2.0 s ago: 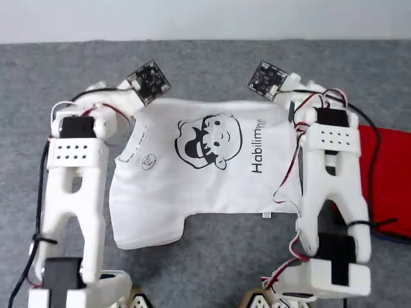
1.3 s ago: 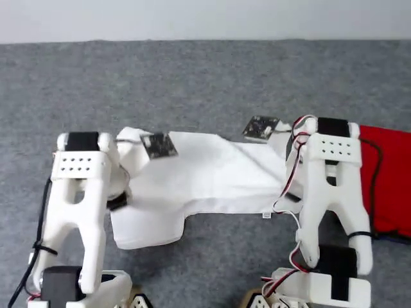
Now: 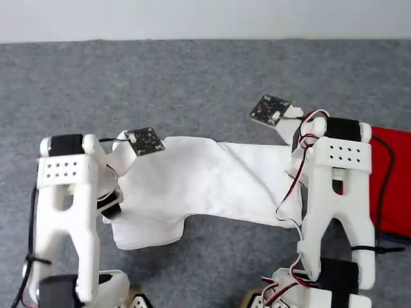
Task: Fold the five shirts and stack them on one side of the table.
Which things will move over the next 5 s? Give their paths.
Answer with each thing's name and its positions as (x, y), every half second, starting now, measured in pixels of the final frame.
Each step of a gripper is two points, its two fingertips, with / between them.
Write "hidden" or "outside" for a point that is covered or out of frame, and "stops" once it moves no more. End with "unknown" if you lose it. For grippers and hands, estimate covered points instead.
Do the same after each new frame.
left gripper: (112, 213)/(126, 216) (108, 189)/(122, 196) (109, 166)/(121, 174) (124, 151)/(130, 153) (119, 153)/(125, 155) (121, 141)/(127, 143) (116, 138)/(122, 140) (105, 136)/(111, 137) (91, 131)/(96, 131) (77, 128)/(83, 129) (66, 138)/(72, 139)
right gripper: (289, 186)/(301, 175) (283, 174)/(297, 162) (276, 163)/(290, 152) (265, 159)/(275, 153) (270, 160)/(275, 157) (272, 140)/(277, 138) (273, 146)/(279, 143) (276, 153)/(281, 151) (280, 153)/(285, 151) (284, 155)/(289, 152) (292, 161)/(297, 159)

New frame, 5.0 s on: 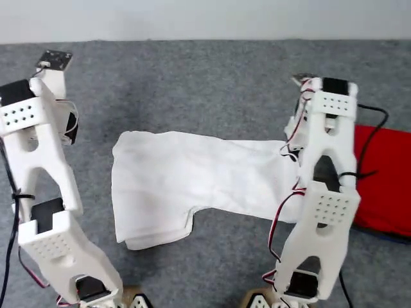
left gripper: (66, 138)/(72, 139) (66, 138)/(72, 139) (68, 143)/(74, 144) (70, 148)/(75, 149) (70, 150)/(76, 150) (70, 150)/(76, 150) (70, 150)/(76, 150) (70, 150)/(76, 150) (96, 150)/(102, 151) (131, 165)/(137, 168) (90, 154)/(95, 155)
right gripper: (292, 161)/(297, 159) (301, 162)/(306, 160) (299, 160)/(304, 158) (297, 158)/(302, 156) (297, 155)/(302, 153) (297, 148)/(302, 146) (297, 139)/(302, 137) (298, 142)/(303, 141) (299, 134)/(304, 132) (286, 149)/(291, 147) (280, 143)/(285, 141)

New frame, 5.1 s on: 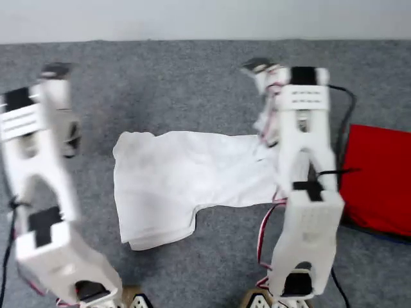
white T-shirt: (202, 178) (202, 178) (202, 178) (202, 178) (202, 178) (204, 175) (206, 172) stops
right gripper: (269, 146)/(274, 143) (191, 203)/(195, 196) (177, 218)/(181, 209) (162, 234)/(166, 221) (148, 250)/(152, 234) (154, 221)/(157, 210) (159, 192)/(162, 185) (162, 175)/(166, 170) (162, 176)/(168, 168) (162, 174)/(170, 163) (169, 175)/(176, 167)

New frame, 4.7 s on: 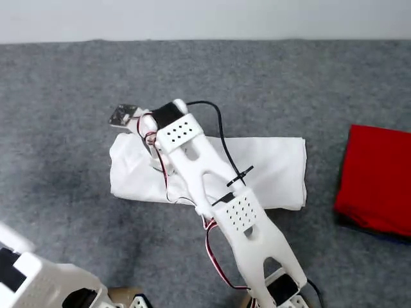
white T-shirt: (207, 171) (207, 171) (207, 171) (207, 171) (207, 171) (207, 171) (208, 172) (193, 170) (167, 169) (159, 168) (158, 168)
right gripper: (163, 169)/(173, 158) (172, 179)/(178, 173) (191, 185)/(196, 181) (236, 178)/(245, 175) (271, 175)/(289, 170) (279, 179)/(303, 174) (288, 179)/(298, 177) (251, 148)/(256, 146) (179, 151)/(184, 148) (136, 160)/(139, 157) (138, 158)/(151, 145)

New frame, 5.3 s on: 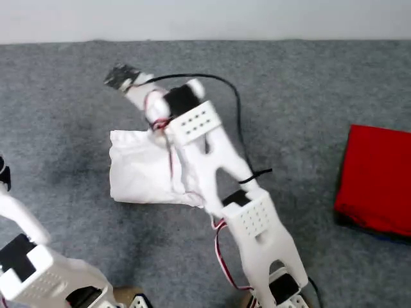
right gripper: (159, 145)/(172, 133) (137, 163)/(147, 149) (119, 177)/(127, 163) (120, 180)/(126, 170) (113, 189)/(117, 183) (123, 200)/(127, 194) (127, 210)/(132, 201) (134, 194)/(143, 183) (153, 181)/(174, 169) (167, 190)/(198, 177) (174, 196)/(208, 182)

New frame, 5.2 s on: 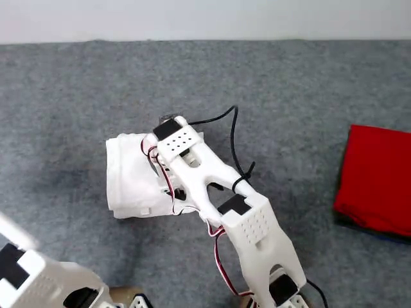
white T-shirt: (157, 175) (158, 175) (185, 177) (234, 174) (238, 163) (238, 163) (238, 163) (238, 163) (238, 164) (238, 166) (273, 166)
right gripper: (177, 198)/(211, 184) (180, 199)/(201, 188) (218, 186)/(228, 180) (271, 166)/(279, 158) (268, 152)/(286, 137) (259, 145)/(289, 140) (251, 144)/(290, 148) (243, 158)/(284, 173) (246, 165)/(274, 175) (252, 169)/(263, 171) (273, 156)/(283, 156)

